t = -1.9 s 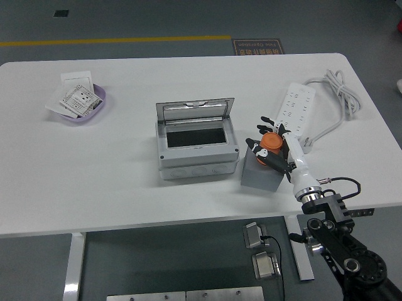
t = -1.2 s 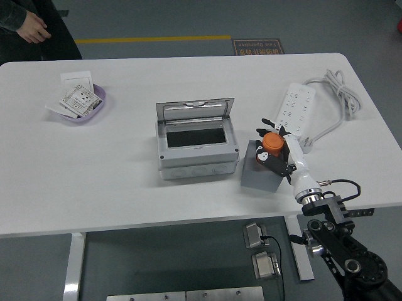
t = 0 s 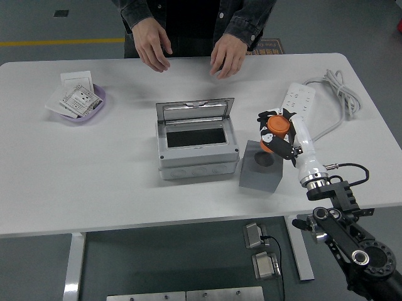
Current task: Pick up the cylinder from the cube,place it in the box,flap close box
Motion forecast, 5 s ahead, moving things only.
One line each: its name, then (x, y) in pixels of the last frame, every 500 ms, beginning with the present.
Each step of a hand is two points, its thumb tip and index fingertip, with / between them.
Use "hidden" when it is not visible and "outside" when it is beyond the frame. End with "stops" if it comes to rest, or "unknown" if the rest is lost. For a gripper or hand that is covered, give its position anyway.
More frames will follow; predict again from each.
orange cylinder: (275, 133) (260, 107) (222, 117) (205, 125) (198, 130) (199, 127) (200, 124) (203, 136) hidden hidden hidden
white and black robot hand: (263, 127)/(259, 115) (243, 105)/(237, 96) (207, 122)/(203, 106) (191, 132)/(188, 110) (184, 140)/(178, 116) (184, 138)/(177, 115) (187, 134)/(180, 110) (179, 144)/(173, 115) (169, 140)/(171, 109) (176, 105)/(181, 75) (180, 86)/(189, 58)
human hand on the left: (171, 53)/(169, 66) (175, 94)/(175, 107) (177, 91)/(176, 108) stops
human hand on the right: (212, 63)/(211, 74) (193, 90)/(200, 108) (194, 85)/(199, 104) (195, 87)/(200, 102) (211, 87)/(220, 97) (200, 87)/(205, 95) (201, 88)/(208, 100) (202, 87)/(208, 99) (202, 86)/(209, 98) (202, 86)/(209, 106) (202, 86)/(209, 110)

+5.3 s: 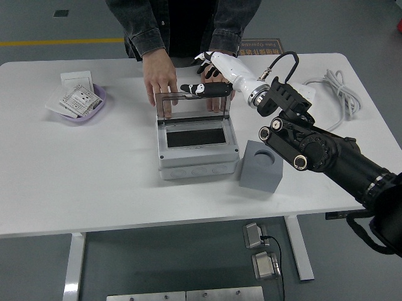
transparent hinged box lid: (193, 105) (193, 105) (193, 110) (194, 120) (195, 124) (195, 131) stops
white and black robot hand: (180, 87)/(192, 63) (187, 105)/(196, 82) (188, 120)/(194, 93) (187, 140)/(191, 111) (188, 146)/(192, 117) (194, 150)/(197, 122) (212, 134)/(217, 106) (267, 103)/(274, 82) (329, 80)/(329, 70) (355, 76)/(349, 73) (352, 84)/(341, 81)
human hand on the left: (175, 90)/(175, 105) (175, 90)/(175, 105) (176, 89)/(175, 104) (178, 85)/(176, 103) (165, 53)/(162, 66) (59, 10)/(57, 16) outside outside outside outside outside
human hand on the right: (202, 86)/(210, 110) (202, 86)/(209, 109) (201, 86)/(208, 105) (202, 86)/(206, 106) (199, 86)/(204, 106) (189, 90)/(203, 113) (108, 34)/(111, 44) outside outside outside outside

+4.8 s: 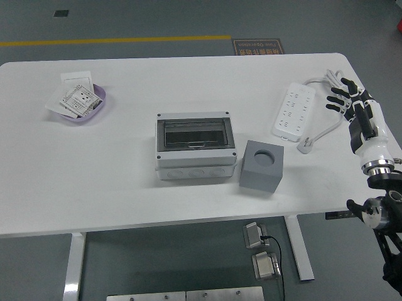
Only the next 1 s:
white and black robot hand: (351, 82)/(341, 79) (353, 86)/(342, 85) (347, 92)/(337, 92)

